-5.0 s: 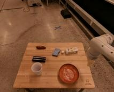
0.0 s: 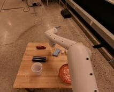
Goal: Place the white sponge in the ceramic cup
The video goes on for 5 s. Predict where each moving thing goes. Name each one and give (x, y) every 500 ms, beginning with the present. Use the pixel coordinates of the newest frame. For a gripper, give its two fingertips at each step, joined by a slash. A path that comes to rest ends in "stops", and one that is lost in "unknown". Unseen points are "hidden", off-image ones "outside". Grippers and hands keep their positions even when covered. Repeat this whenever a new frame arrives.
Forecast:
light blue sponge: (56, 52) (56, 52) (56, 52) (56, 52) (56, 52) (56, 52) (56, 51) (55, 51) (55, 50) (55, 49) (54, 49)
robot's right gripper: (53, 52)/(49, 46) (52, 52)/(49, 46) (52, 53)/(48, 47) (52, 53)/(48, 47) (55, 53)/(51, 47) (56, 55)/(52, 49) (56, 55)/(51, 50) (56, 55)/(51, 51) (54, 52)/(52, 51) (54, 51)/(52, 50) (52, 50)/(50, 49)

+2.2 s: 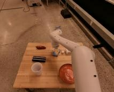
light blue sponge: (56, 52) (56, 52) (56, 51) (55, 50) (55, 50) (55, 49) (54, 49) (52, 50) (51, 51) (49, 52) (47, 52)
robot's right gripper: (56, 54)/(52, 48) (56, 55)/(51, 49) (56, 55)/(51, 50) (55, 55)/(51, 51) (54, 52)/(52, 51) (53, 50)/(51, 49) (52, 50)/(50, 48) (51, 49)/(49, 48) (48, 50)/(45, 49) (47, 51)/(44, 50) (44, 53)/(41, 52)

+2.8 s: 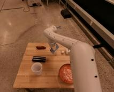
light blue sponge: (54, 49) (53, 50) (51, 50) (50, 51) (48, 52) (47, 53) (45, 54) (43, 55) (42, 56) (40, 56) (37, 56)
robot's right gripper: (52, 50)/(50, 49) (51, 49)/(49, 48) (50, 50)/(47, 49) (47, 50)/(44, 49) (45, 53)/(42, 52) (43, 54)/(40, 53) (41, 55)/(38, 54) (38, 54)/(35, 53) (35, 57)/(32, 56) (38, 58)/(35, 57) (36, 57)/(33, 56)

